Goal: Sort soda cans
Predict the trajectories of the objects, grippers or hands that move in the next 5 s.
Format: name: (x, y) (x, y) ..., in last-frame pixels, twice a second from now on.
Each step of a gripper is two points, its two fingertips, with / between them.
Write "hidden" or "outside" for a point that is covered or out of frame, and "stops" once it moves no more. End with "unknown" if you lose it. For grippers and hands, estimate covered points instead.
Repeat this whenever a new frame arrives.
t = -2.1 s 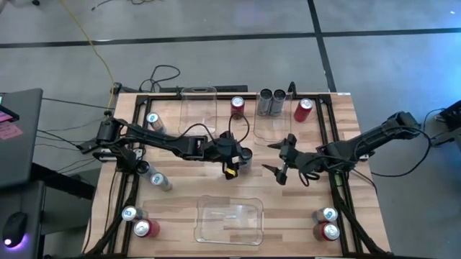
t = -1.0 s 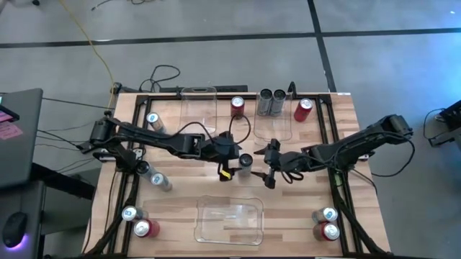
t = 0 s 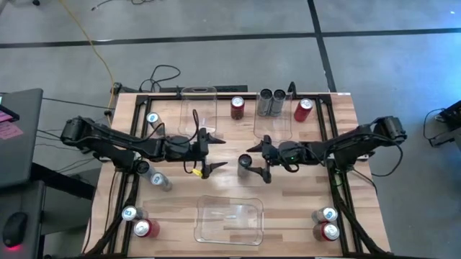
slim silver can with dark top: (245, 165) (245, 165) (245, 165) (253, 145) (258, 130) (263, 118) (263, 114) stops
robot's left gripper: (226, 143)/(228, 163) (226, 143)/(228, 162) (225, 138)/(228, 157) (224, 131)/(229, 151) (222, 128)/(228, 147) (221, 127)/(227, 145) stops
robot's right gripper: (245, 169)/(246, 152) (241, 171)/(241, 155) (242, 167)/(242, 156) (250, 145)/(251, 134) (264, 120)/(268, 110) (264, 113)/(269, 105) (259, 111)/(264, 104) stops

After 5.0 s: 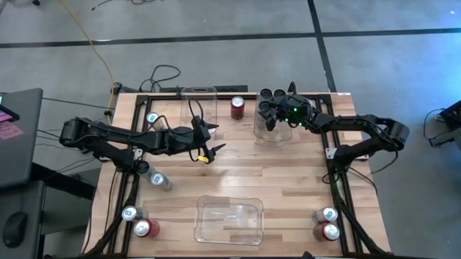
slim silver can with dark top: (147, 170) (147, 170) (147, 170) (147, 170) (147, 170) (147, 170) (147, 170) (147, 170) (147, 170) (147, 170) (158, 155)
robot's left gripper: (219, 126)/(226, 144) (220, 128)/(226, 146) (220, 129)/(226, 146) (209, 125)/(216, 141) (178, 125)/(187, 141) (158, 149)/(161, 165) (142, 152)/(148, 169) (142, 156)/(147, 173) (141, 159)/(147, 175) (142, 159)/(146, 170) (149, 145)/(153, 157)
robot's right gripper: (258, 112)/(266, 103) (258, 112)/(266, 103) (258, 110)/(267, 100) (259, 114)/(266, 101) (261, 120)/(267, 105) (260, 121)/(265, 107) (259, 127)/(264, 112) stops

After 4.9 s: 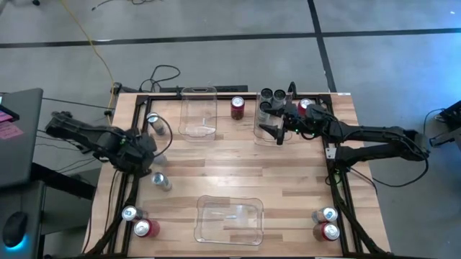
slim silver can with dark top: (156, 156) (168, 150) (196, 148) (222, 157) (231, 160) stops
robot's left gripper: (147, 147)/(151, 159) (163, 142)/(166, 155) (193, 140)/(193, 153) (221, 149)/(217, 161) (228, 149)/(225, 162) (232, 145)/(228, 163) (226, 139)/(224, 158) (222, 144)/(222, 163) (222, 139)/(224, 157) stops
robot's right gripper: (258, 125)/(263, 111) (258, 128)/(263, 114) (258, 135)/(263, 120) (258, 145)/(261, 129) (250, 153)/(251, 136) (250, 154)/(250, 136) (248, 152)/(249, 135) (240, 155)/(241, 137) (230, 159)/(231, 142) (230, 164)/(229, 147) (230, 161)/(230, 148)

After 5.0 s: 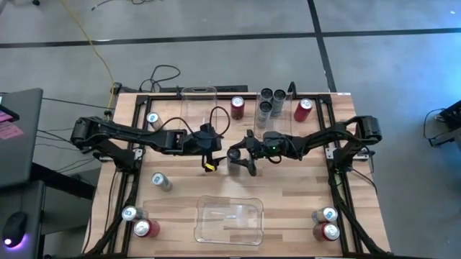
slim silver can with dark top: (234, 161) (241, 157) (257, 143) (273, 129) (283, 120) (281, 117) (277, 116) stops
robot's left gripper: (224, 138)/(226, 156) (223, 132)/(228, 150) (223, 137)/(228, 155) (222, 143)/(227, 161) (220, 141)/(225, 159) (220, 139)/(225, 157) (220, 139)/(225, 157) (219, 139)/(224, 157) (216, 133)/(223, 151) (213, 132)/(221, 148) (223, 112)/(232, 128)
robot's right gripper: (230, 161)/(230, 148) (238, 156)/(239, 145) (259, 137)/(261, 126) (272, 122)/(277, 113) (278, 116)/(285, 108) (275, 113)/(281, 106) (271, 111)/(278, 104) (270, 112)/(279, 103) (272, 111)/(282, 101) (280, 110)/(288, 101) (284, 108)/(293, 99)

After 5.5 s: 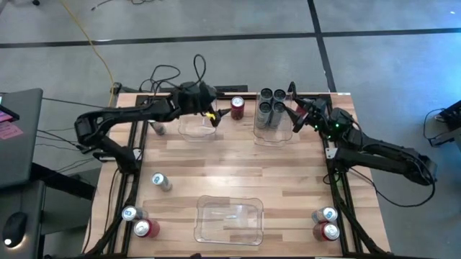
robot's left gripper: (225, 94)/(232, 109) (234, 97)/(239, 111) (233, 91)/(238, 105) (231, 92)/(236, 106) (229, 97)/(233, 111) (221, 107)/(224, 120) (219, 100)/(222, 114) (212, 94)/(215, 108) stops
robot's right gripper: (285, 107)/(294, 98) (284, 108)/(293, 99) (285, 107)/(294, 99) (285, 106)/(294, 98) (274, 116)/(280, 105) (248, 101)/(254, 88) (232, 100)/(237, 85) (237, 106)/(241, 92) (234, 111)/(238, 97) (235, 108)/(237, 98) (233, 117)/(235, 108)

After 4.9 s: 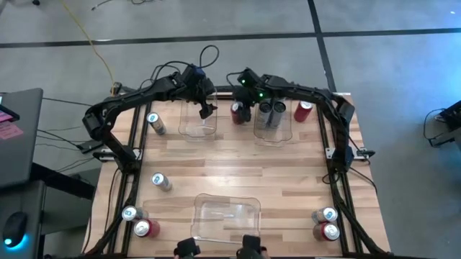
red soda can: (237, 113) (233, 138) (226, 158) hidden hidden hidden (217, 169) stops
robot's left gripper: (212, 94)/(217, 108) (212, 101)/(216, 115) (204, 120)/(207, 136) (206, 137)/(208, 155) (205, 140)/(208, 158) (205, 141)/(207, 159) (202, 141)/(205, 159) (200, 148)/(202, 164) (204, 149)/(207, 166) (199, 150)/(200, 168) (199, 151)/(200, 168)
robot's right gripper: (234, 113)/(236, 104) (231, 140)/(231, 131) (225, 162)/(224, 152) (223, 170)/(223, 159) (217, 169)/(217, 158) (218, 170)/(219, 156) (220, 171)/(220, 157) (234, 172)/(235, 155) (249, 161)/(253, 143) (243, 159)/(245, 144) (225, 168)/(225, 153)

